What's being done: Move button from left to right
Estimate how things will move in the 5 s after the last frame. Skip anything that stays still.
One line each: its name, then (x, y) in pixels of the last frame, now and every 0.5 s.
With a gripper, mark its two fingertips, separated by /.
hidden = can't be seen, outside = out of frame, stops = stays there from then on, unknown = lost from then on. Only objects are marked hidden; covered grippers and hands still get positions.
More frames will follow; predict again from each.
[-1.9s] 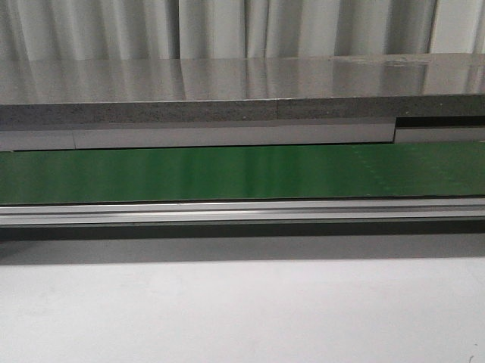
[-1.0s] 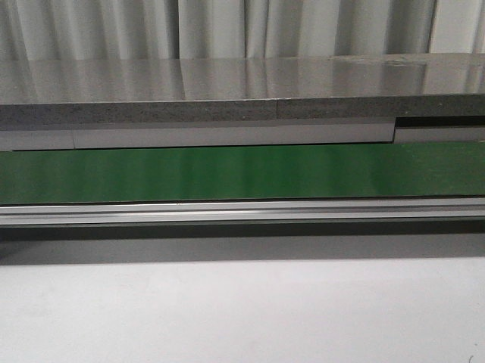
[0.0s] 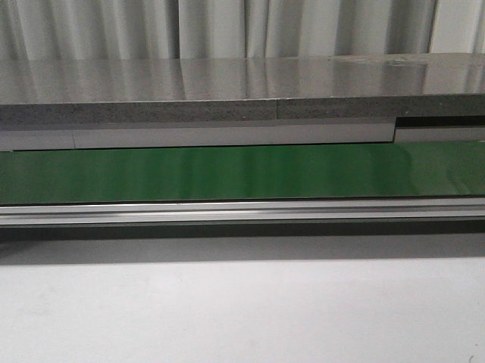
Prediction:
yellow and black push button: hidden hidden hidden hidden hidden hidden hidden hidden hidden (2, 157) (21, 162)

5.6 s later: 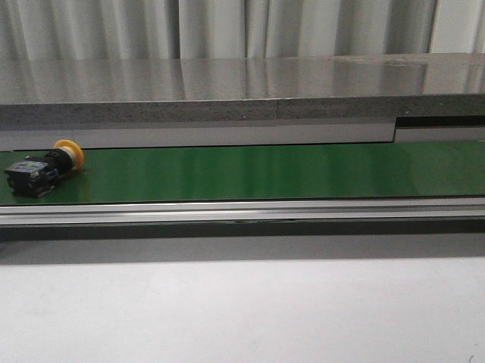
yellow and black push button: (45, 168) (82, 167) (119, 167) (157, 166) (195, 165) (233, 165) (271, 164) (311, 163) (350, 162) (384, 160) (409, 140)
robot's right gripper: outside outside outside outside outside outside outside outside (378, 108)/(440, 115) (351, 155)/(406, 158) (362, 153)/(394, 154)

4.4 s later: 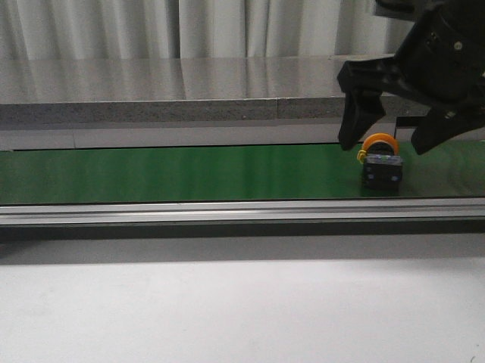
yellow and black push button: (381, 161) (395, 158) (465, 67) hidden hidden hidden hidden hidden hidden hidden hidden
robot's right gripper: (351, 143)/(407, 148) (365, 168)/(398, 169) (448, 76)/(483, 72) outside outside outside outside outside outside outside outside

